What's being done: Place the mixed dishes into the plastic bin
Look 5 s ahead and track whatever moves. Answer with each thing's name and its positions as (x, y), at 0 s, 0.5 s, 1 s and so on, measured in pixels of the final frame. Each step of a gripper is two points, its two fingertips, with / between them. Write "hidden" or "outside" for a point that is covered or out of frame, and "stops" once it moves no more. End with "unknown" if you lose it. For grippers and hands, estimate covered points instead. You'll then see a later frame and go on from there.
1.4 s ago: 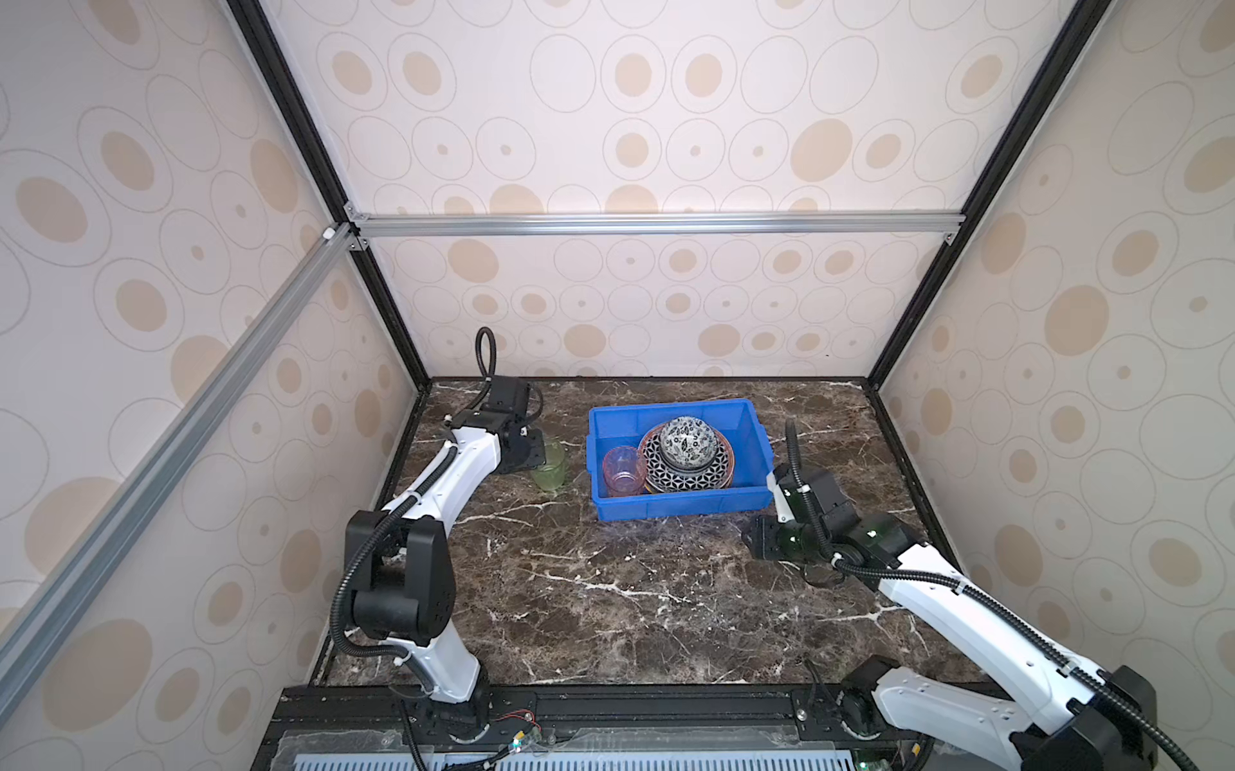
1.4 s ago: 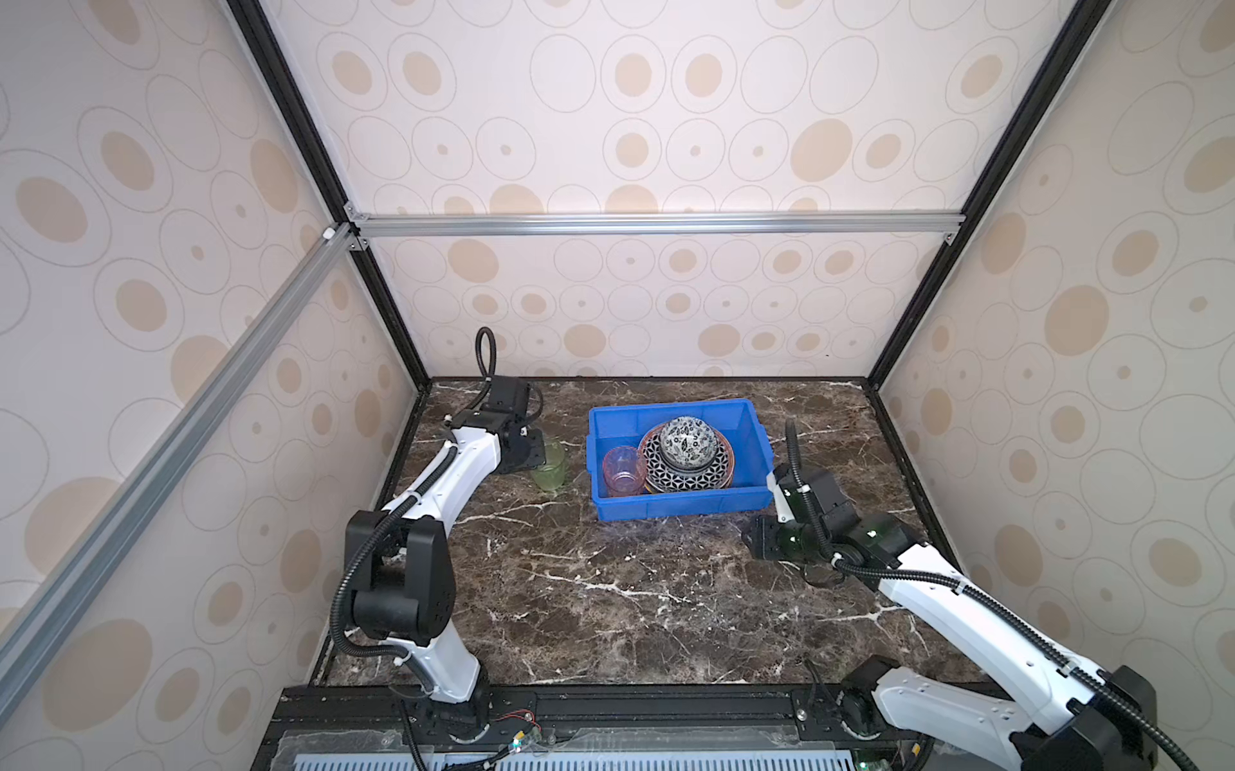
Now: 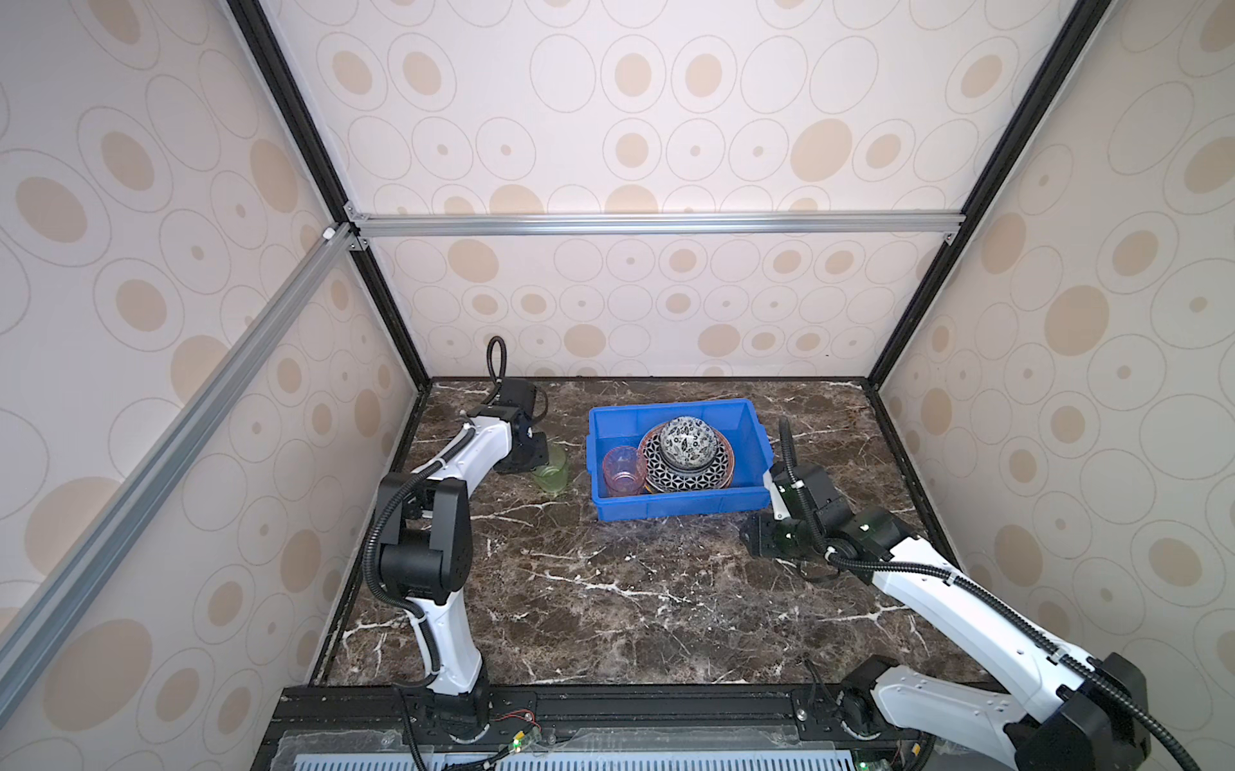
translucent green cup: (550, 466) (543, 455) (544, 452) (558, 445) (583, 438) (598, 432) (613, 437) (622, 444) (623, 456) stops
robot's left gripper: (527, 464)/(528, 464) (519, 453)/(519, 453) (518, 450)/(519, 450) (539, 439)/(540, 439) (561, 433)/(562, 433) (577, 426)/(578, 426) (599, 433)/(600, 433) (603, 437)/(604, 438) (605, 446)/(606, 446) (606, 453)/(606, 453) (601, 457)/(609, 459)

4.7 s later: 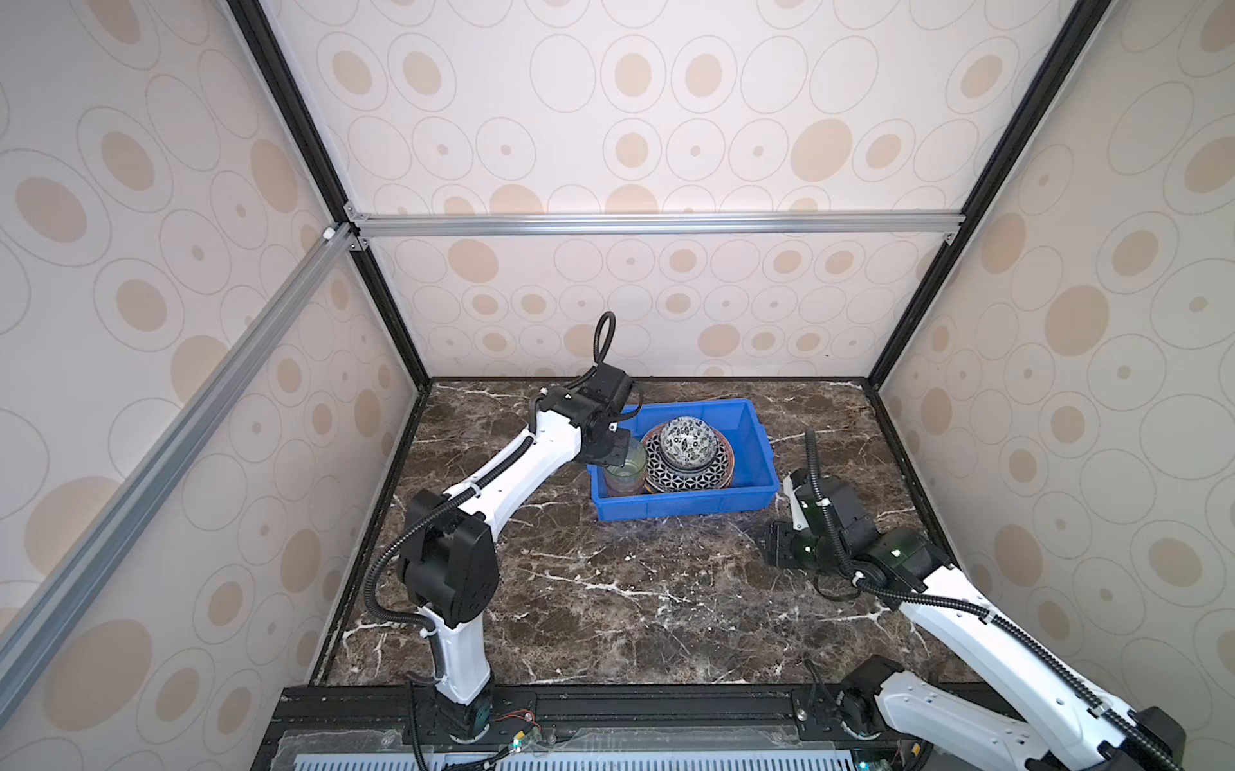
robot's left gripper: (606, 455)/(607, 455) (598, 452)/(609, 455) (579, 421)/(591, 423) (512, 435)/(525, 433) (487, 462)/(501, 460) (481, 483)/(496, 481) (475, 485)/(492, 482) (470, 484)/(491, 480) (473, 490)/(495, 487) (460, 485)/(509, 480) (460, 485)/(509, 480)
robot's right gripper: (757, 539)/(785, 541) (757, 539)/(786, 540) (760, 532)/(790, 534) (769, 501)/(806, 500) (796, 471)/(834, 477) (805, 489)/(842, 496) (824, 484)/(858, 495) (818, 478)/(853, 487) (788, 486)/(829, 489) (778, 482)/(823, 480) (778, 482)/(823, 481)

